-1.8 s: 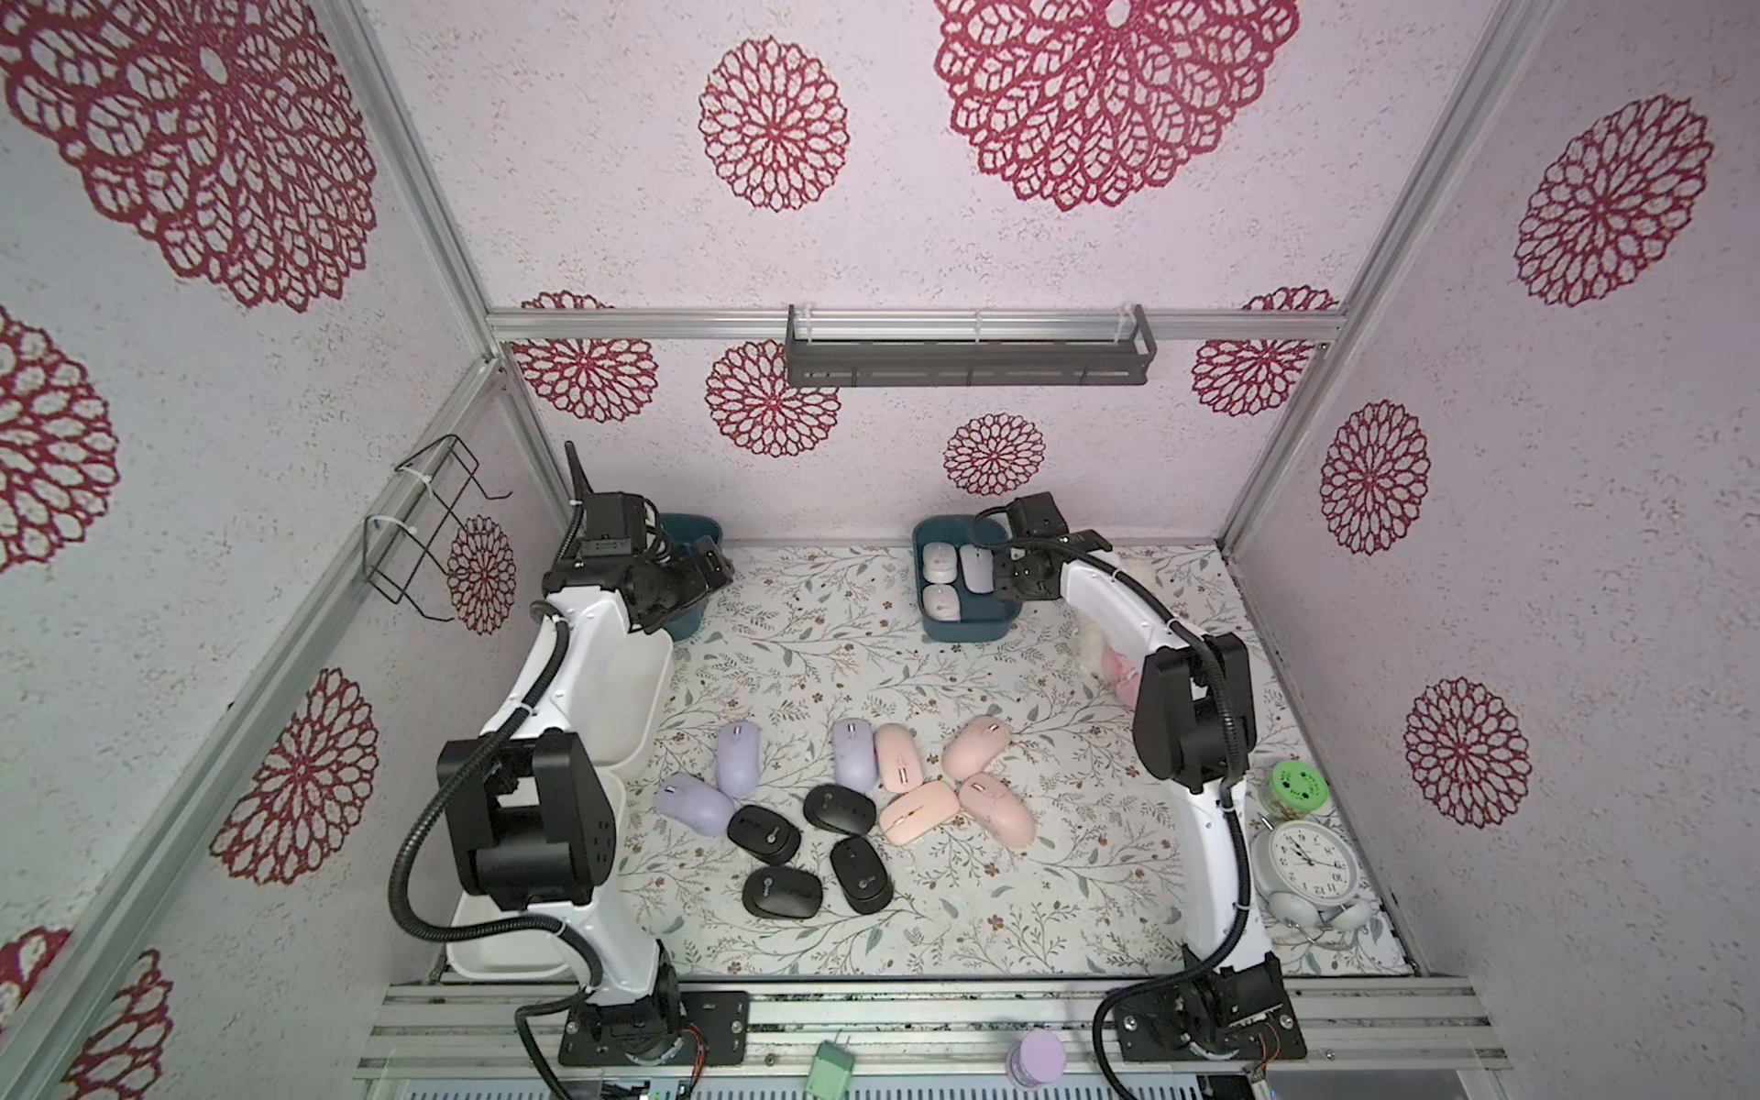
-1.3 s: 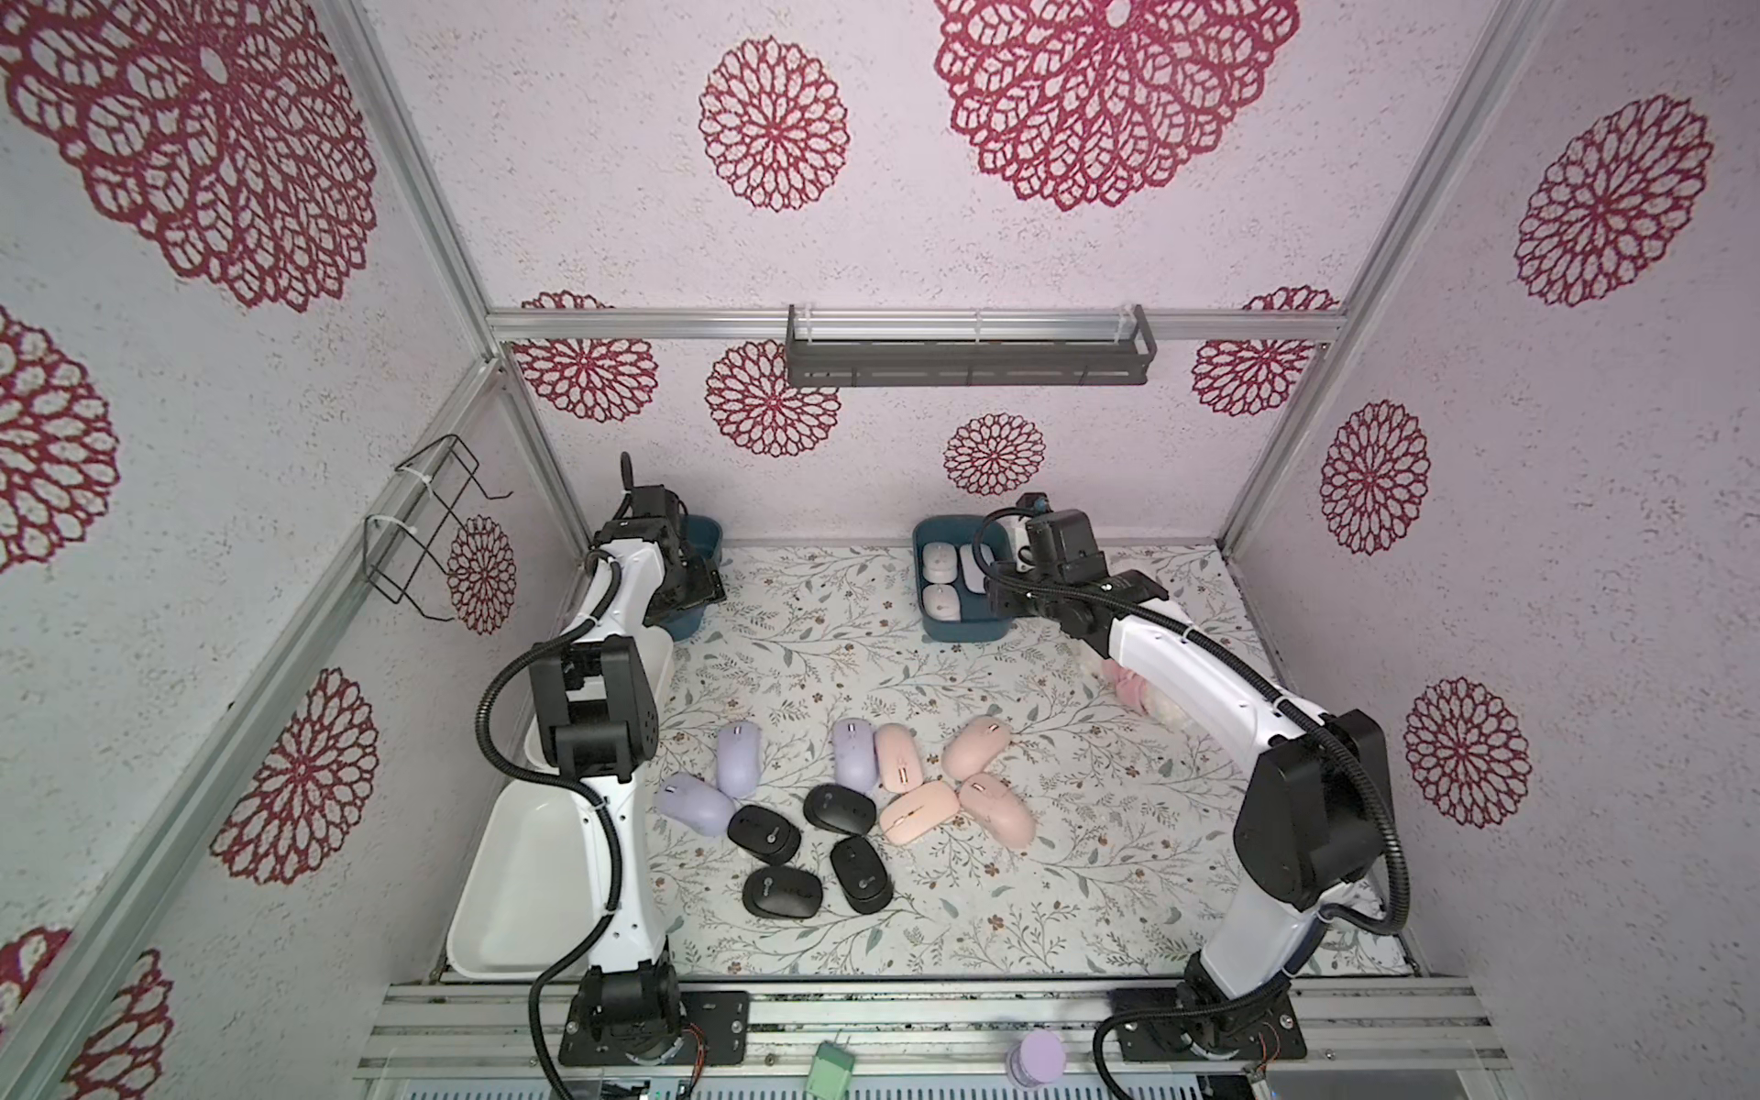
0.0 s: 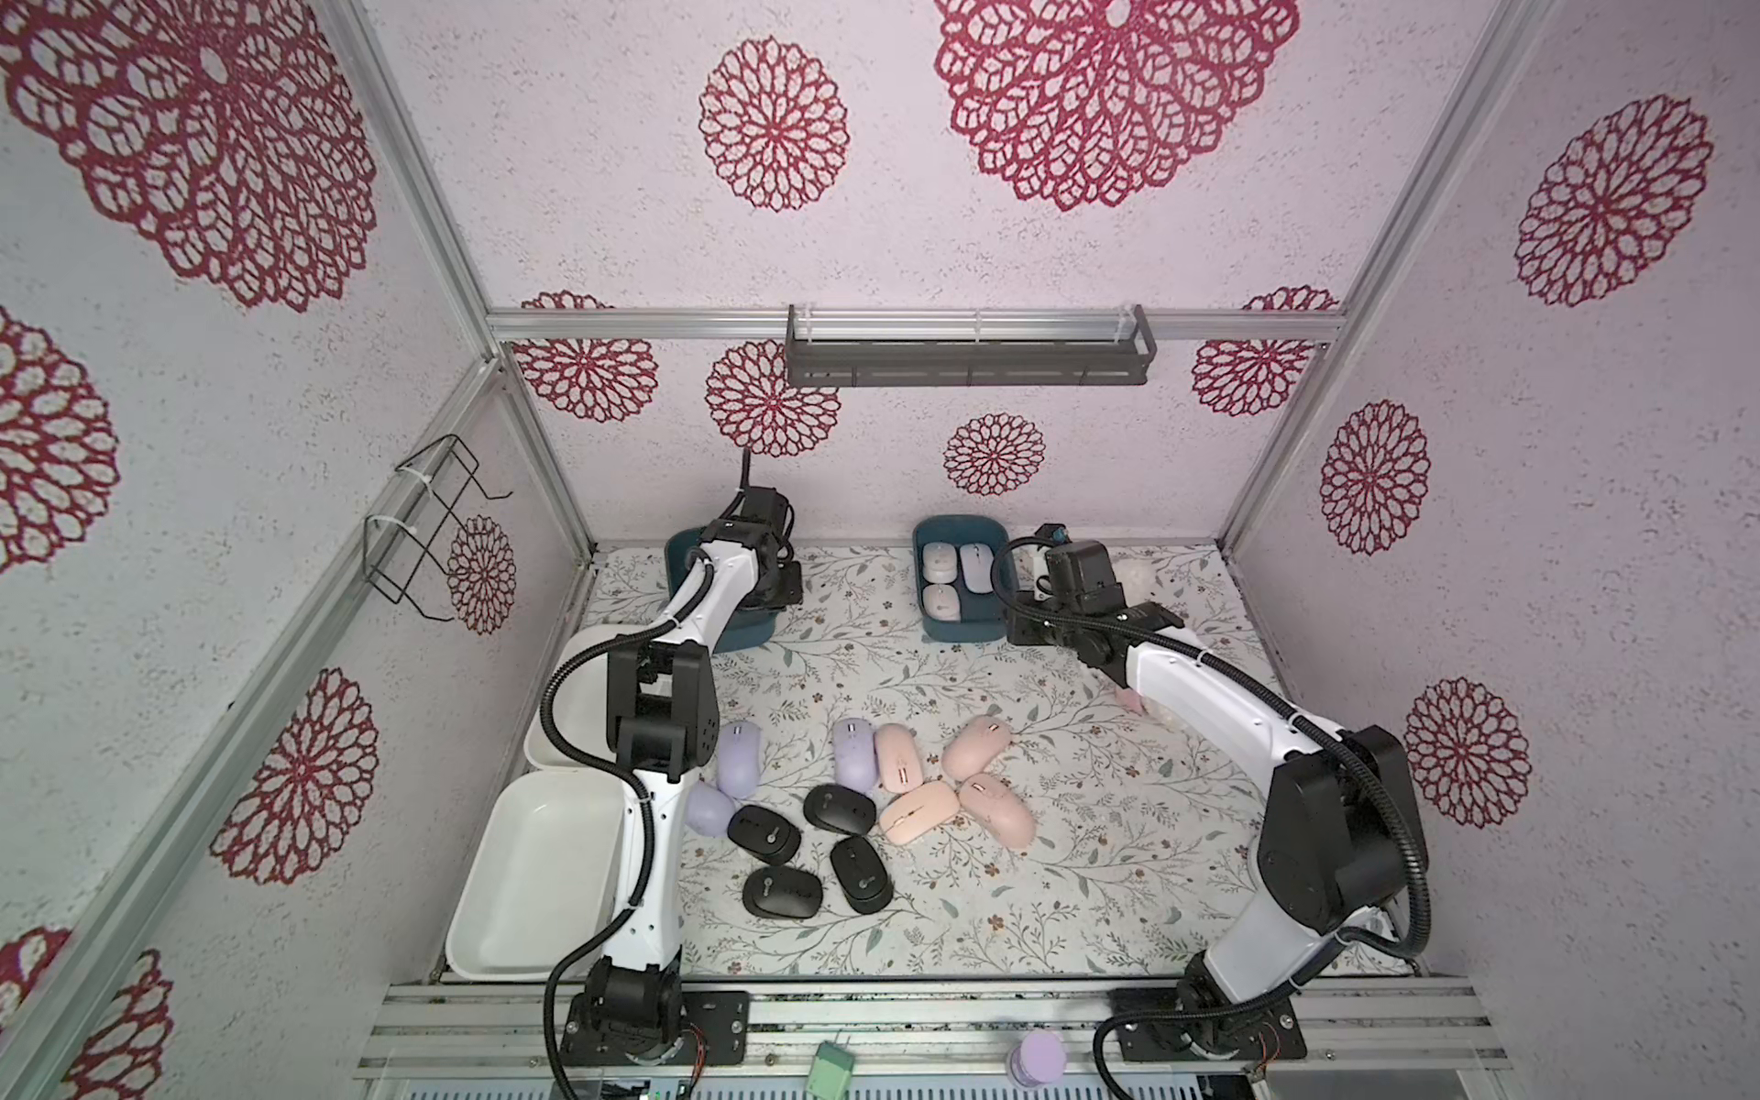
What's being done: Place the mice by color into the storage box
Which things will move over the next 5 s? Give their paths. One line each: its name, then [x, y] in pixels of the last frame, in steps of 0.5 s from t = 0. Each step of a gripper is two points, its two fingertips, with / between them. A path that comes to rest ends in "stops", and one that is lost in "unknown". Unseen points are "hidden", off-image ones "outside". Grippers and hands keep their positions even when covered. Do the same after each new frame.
teal storage box: [721, 586] [819, 632] [848, 642] [859, 643] stops
pink mouse: [973, 748] [973, 748] [973, 748] [973, 748] [964, 748] [951, 748] [956, 747] [976, 740] [949, 693] [884, 635] [849, 636]
robot's left gripper: [778, 603]/[782, 603] [868, 643]/[872, 642] [894, 649]/[923, 641] [735, 561]/[799, 532] [717, 639]/[770, 596] [718, 619]/[769, 577] [726, 616]/[773, 574] [731, 615]/[777, 574] [727, 617]/[773, 575] [697, 611]/[742, 566] [696, 611]/[740, 567]
robot's right gripper: [1003, 610]/[1033, 610] [1008, 615]/[1038, 615] [1015, 613]/[1045, 614] [976, 683]/[1025, 682] [955, 729]/[1007, 741] [930, 706]/[980, 713] [939, 744]/[987, 744] [954, 745]/[991, 742] [947, 708]/[985, 704] [861, 629]/[896, 624] [833, 628]/[865, 624]

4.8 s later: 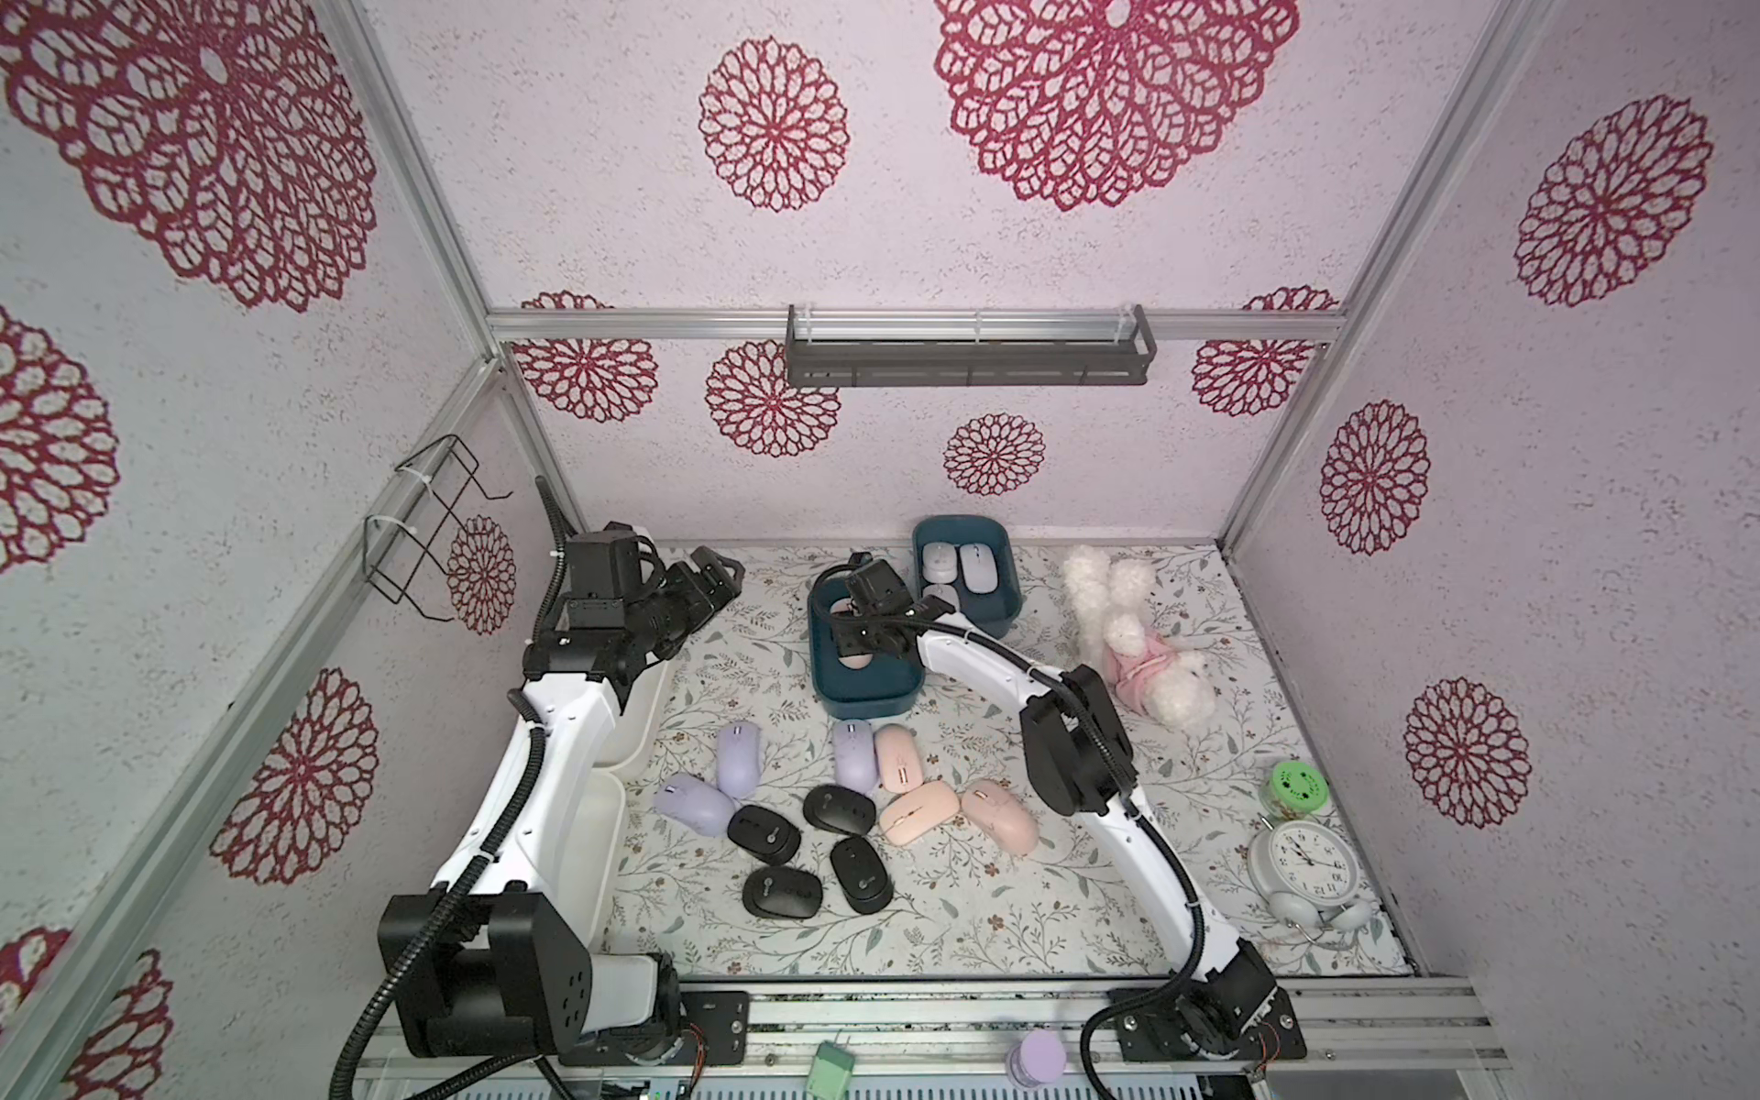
pink mouse: [998, 817] [998, 817] [998, 817] [998, 817] [998, 817] [998, 817] [998, 817] [1001, 815] [1007, 812] [1023, 805] [1008, 773]
robot's left gripper: [695, 612]/[740, 567] [698, 609]/[741, 565] [702, 608]/[744, 564] [708, 608]/[750, 565] [707, 609]/[749, 566] [708, 611]/[750, 568] [728, 612]/[772, 572] [814, 637]/[861, 604] stops
robot's right gripper: [836, 631]/[868, 627] [829, 631]/[867, 629] [824, 620]/[862, 619] [861, 608]/[873, 605] [869, 657]/[879, 654] [859, 651]/[869, 648] [878, 639]/[907, 629] [990, 811]/[1038, 789] [988, 828]/[1035, 805] [1001, 806]/[1046, 796] [999, 802]/[1040, 795]

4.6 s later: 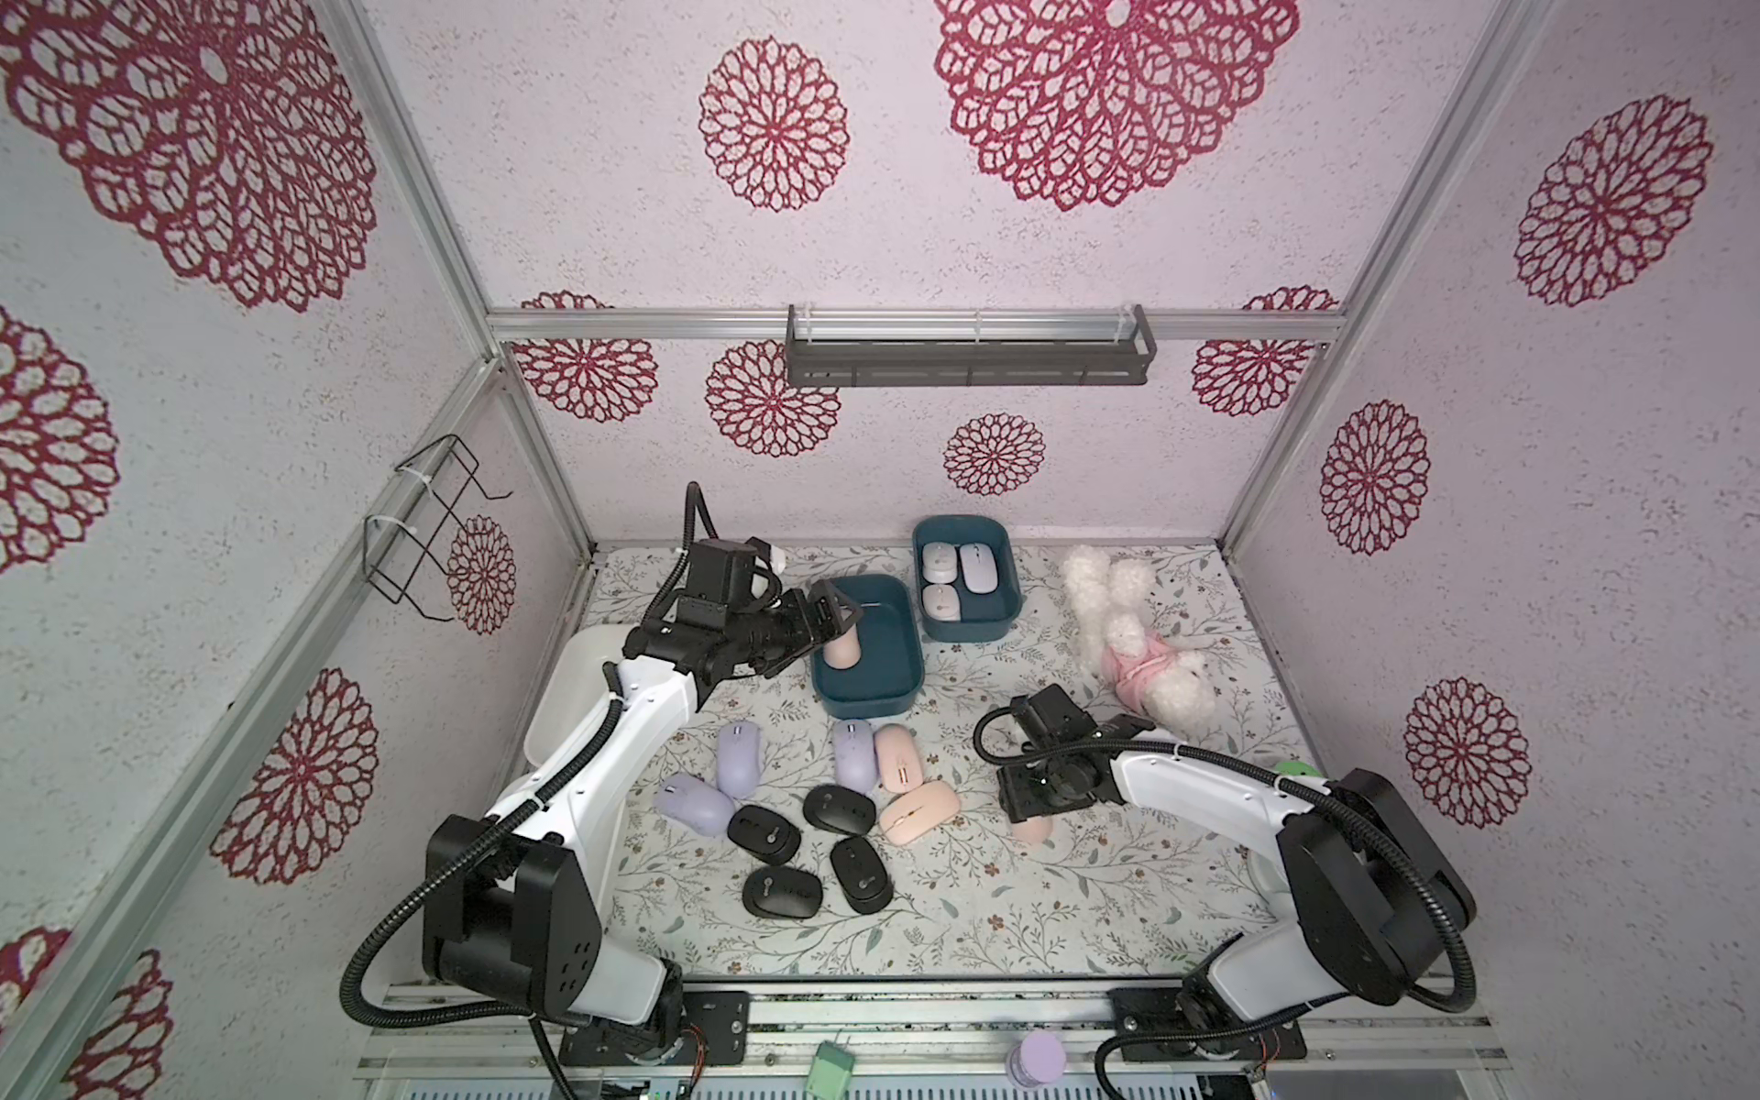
pink mouse: [1026, 803] [1004, 766] [982, 728] [958, 693] [920, 665] [883, 638] [880, 635] [880, 632] hidden hidden [875, 630]
robot's left gripper: [810, 642]/[860, 610] [807, 640]/[857, 609] [794, 637]/[844, 604] [754, 630]/[804, 593] [738, 628]/[787, 588] stops
robot's right gripper: [1002, 805]/[1044, 797] [999, 801]/[1039, 795] [995, 771]/[1033, 765] [924, 678]/[961, 671] [863, 618]/[897, 612] [868, 636]/[901, 629] [864, 631]/[898, 625] [861, 625]/[898, 617] [868, 649]/[885, 643] [875, 641]/[891, 636] [871, 635]/[887, 631]

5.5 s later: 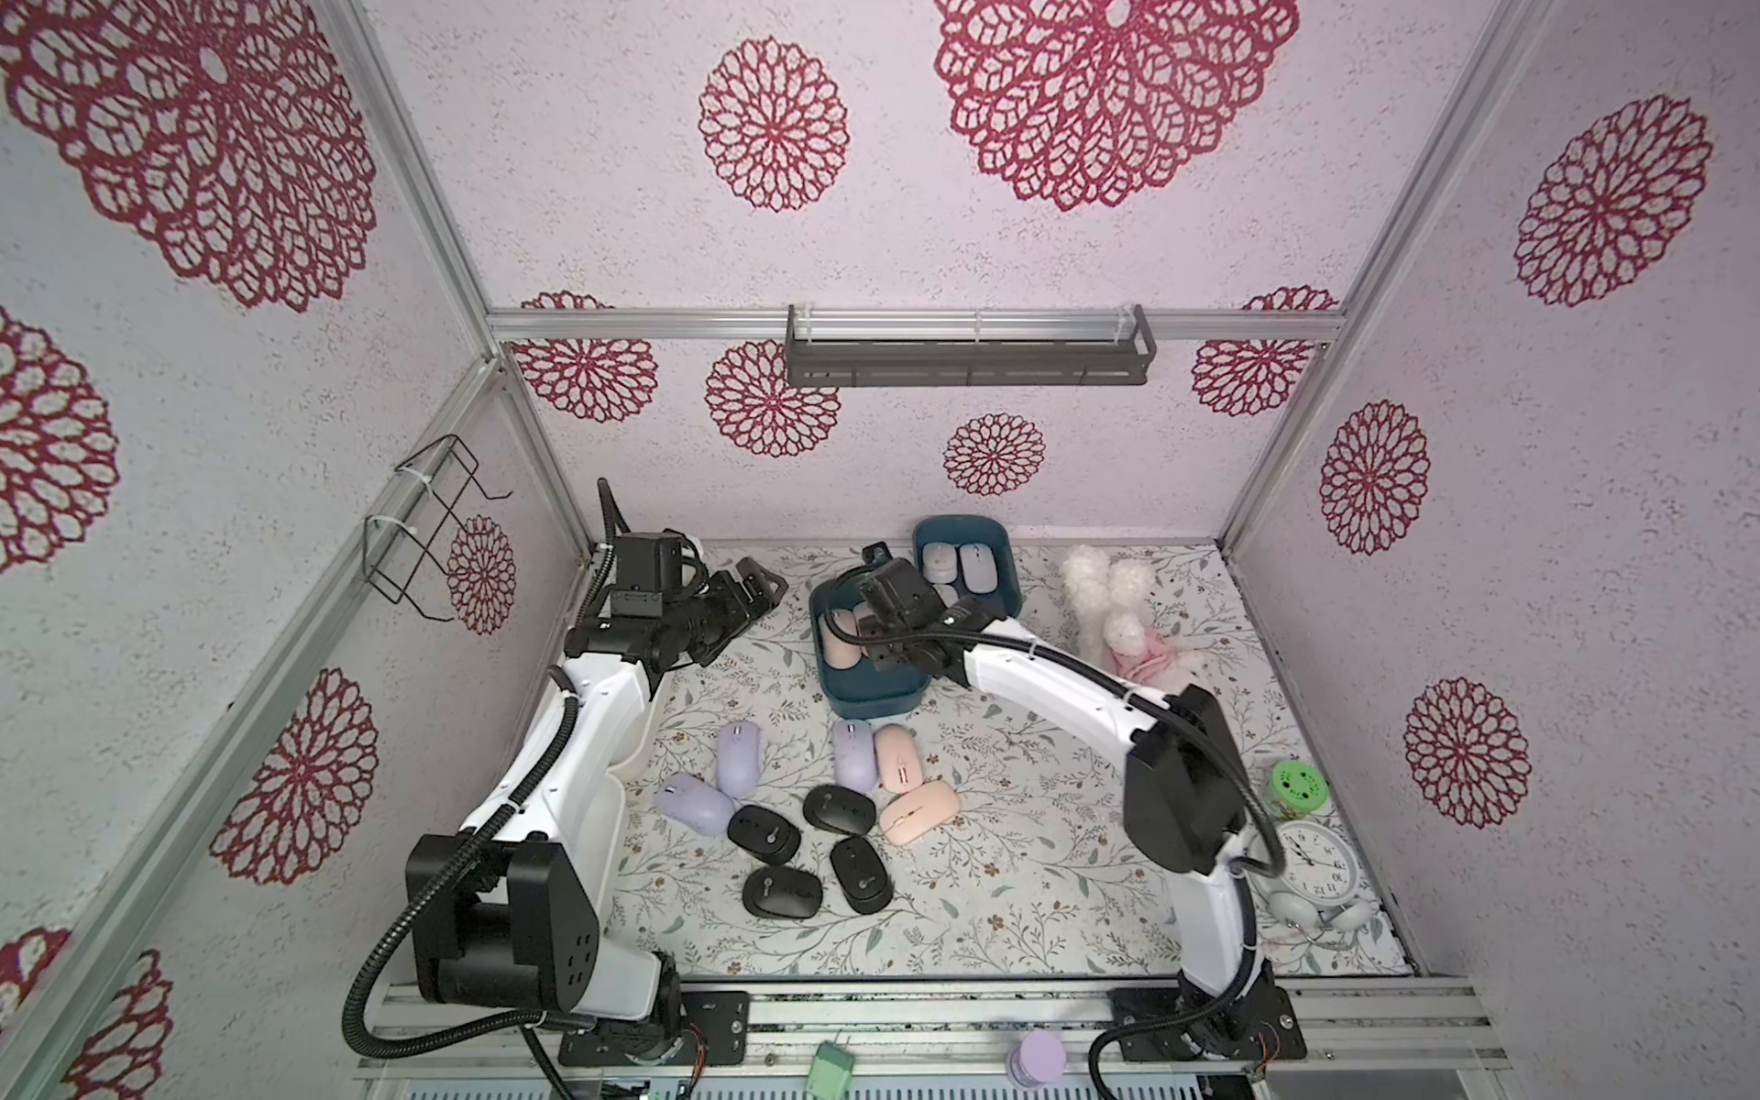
pink mouse: [897, 759] [897, 759] hidden [897, 759] [899, 759] [976, 783] [1015, 794] [1023, 795] [1037, 786] [1039, 773] [1026, 745]
robot's left gripper: [738, 626]/[785, 584] [755, 628]/[803, 587] [751, 628]/[801, 589] [751, 629]/[801, 590] [751, 629]/[801, 590] [778, 634]/[829, 598] [862, 667]/[918, 646] [863, 671]/[918, 650] [860, 671]/[916, 650] [844, 659]/[899, 636] [833, 650]/[888, 626]
robot's right gripper: [873, 633]/[905, 621] [913, 767]/[966, 744] [881, 783]/[939, 754] [887, 772]/[931, 752] [895, 774]/[930, 757] [967, 783]/[1005, 770] [1011, 832]/[1050, 823] [1007, 836]/[1058, 828] [1057, 836]/[1118, 841] [1070, 799]/[1132, 805] [1043, 728]/[1098, 730]

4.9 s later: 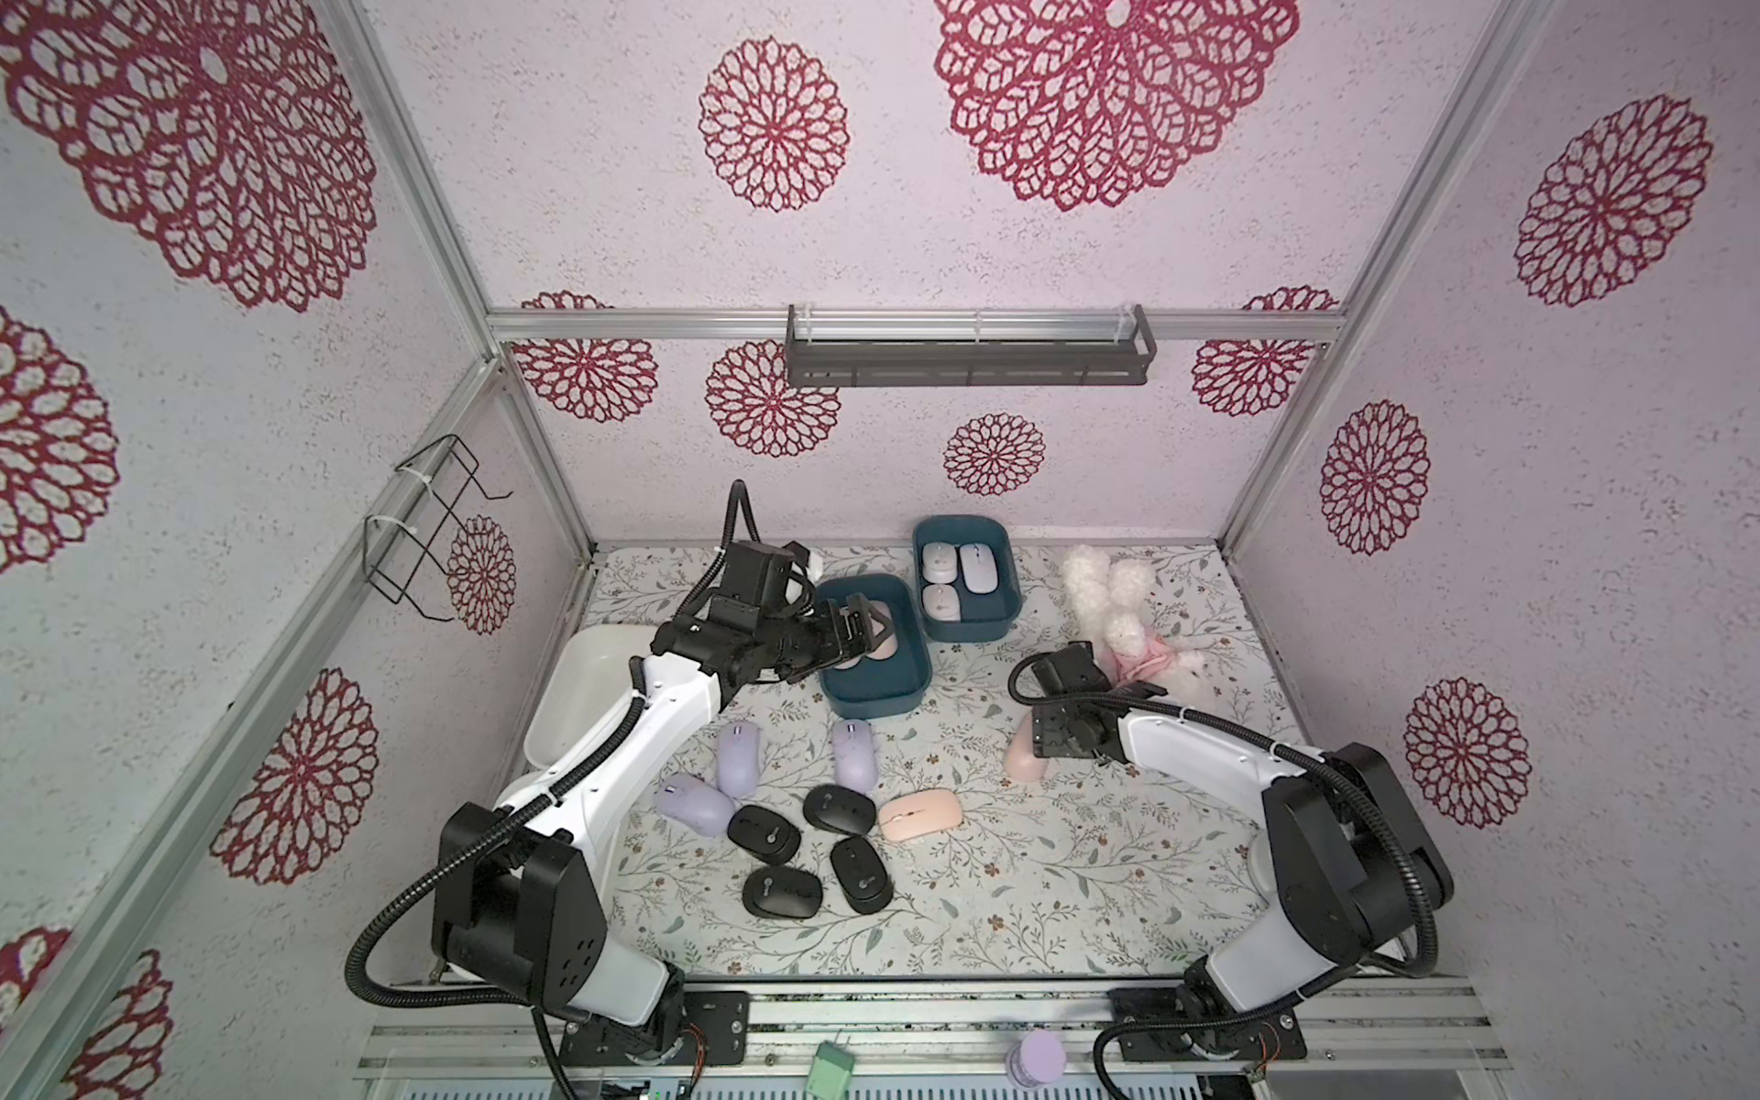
pink mouse: [1026, 745] [1026, 745] [1026, 745] [985, 698] [885, 660] [853, 668] stops
robot's left gripper: [836, 651]/[891, 627] [826, 646]/[881, 620] [826, 646]/[881, 620] [796, 635]/[850, 605] [750, 625]/[804, 590] stops
robot's right gripper: [1050, 735]/[1108, 736] [1009, 738]/[1060, 744] [1003, 739]/[1041, 743] [961, 697]/[998, 695] [863, 656]/[897, 655] [832, 673]/[866, 673] [827, 685]/[865, 684] [828, 685]/[866, 683] [852, 649]/[881, 645] stops

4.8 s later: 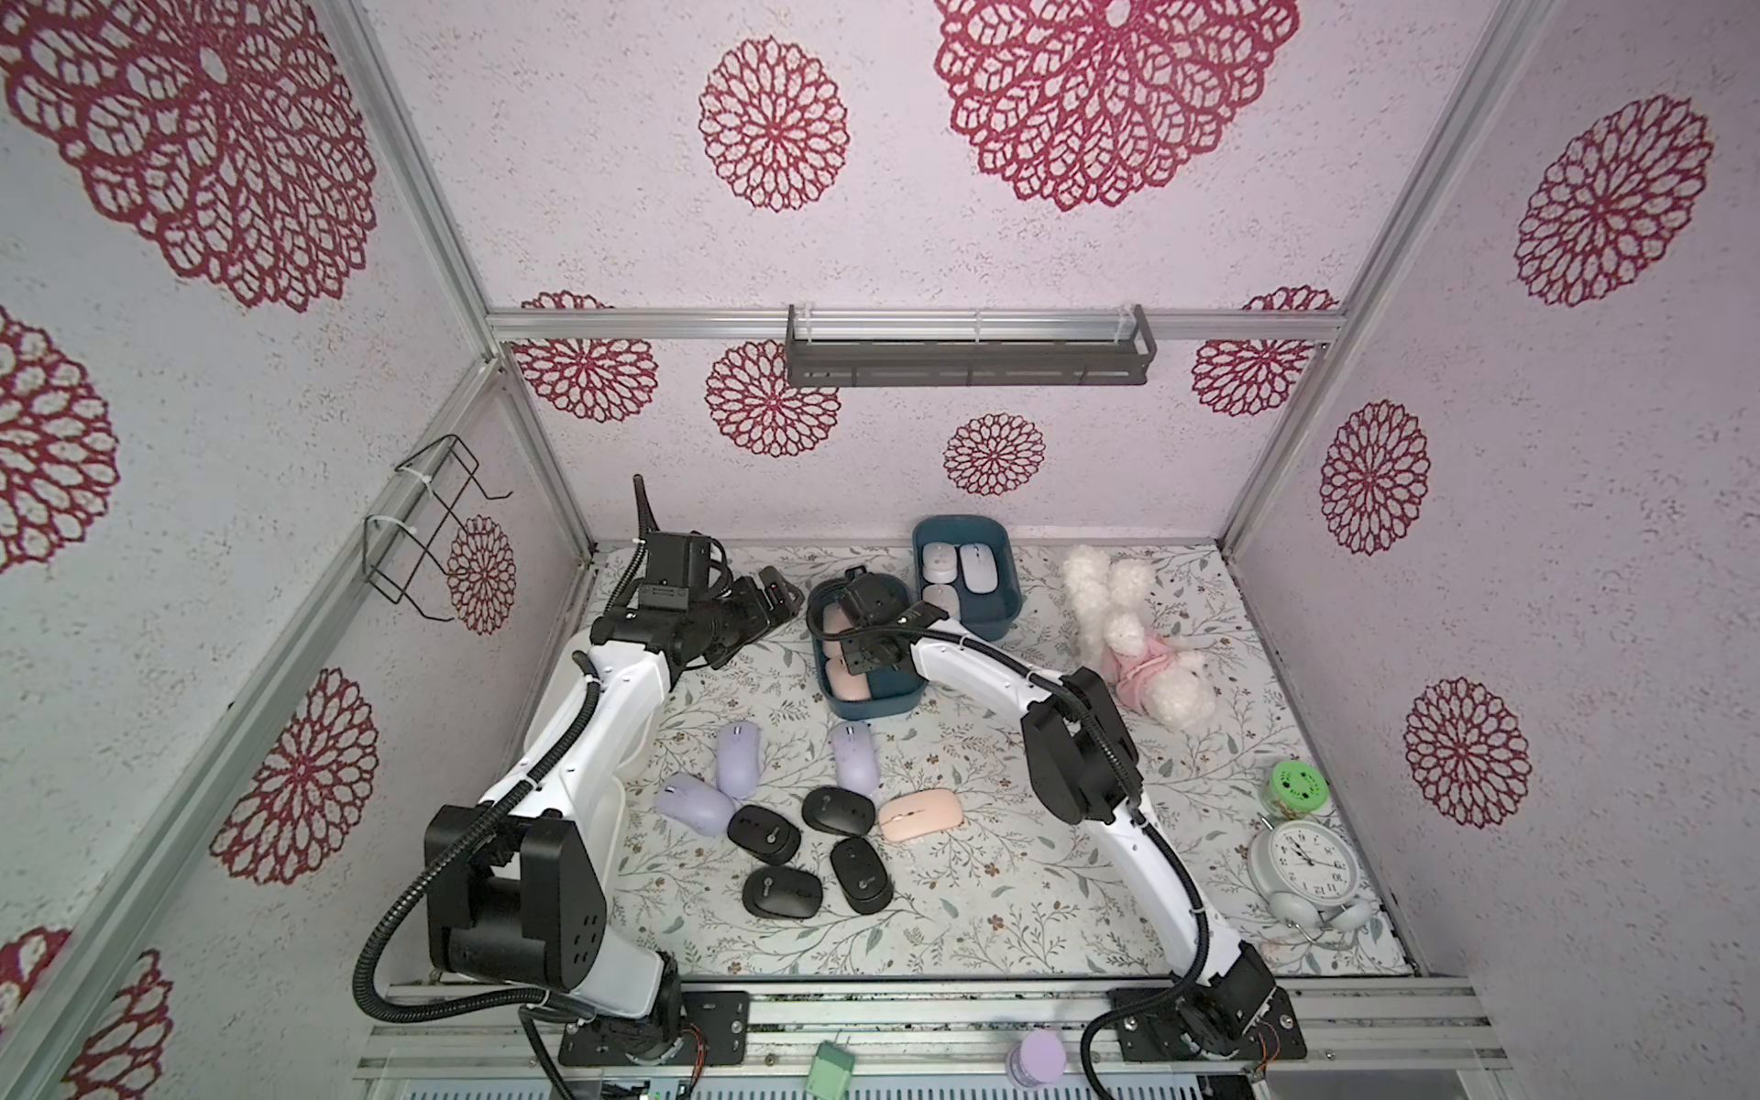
pink mouse: [919, 814] [919, 814] [919, 814] [919, 803] [919, 781] [919, 763] [921, 753] stops
robot's right gripper: [854, 648]/[884, 640] [855, 645]/[886, 633] [934, 688]/[976, 673] [928, 843]/[977, 803] [919, 830]/[968, 787] [941, 781]/[990, 757] [946, 758]/[993, 744] [952, 748]/[998, 740] [946, 744]/[997, 729] [936, 751]/[984, 731] [929, 781]/[979, 749]

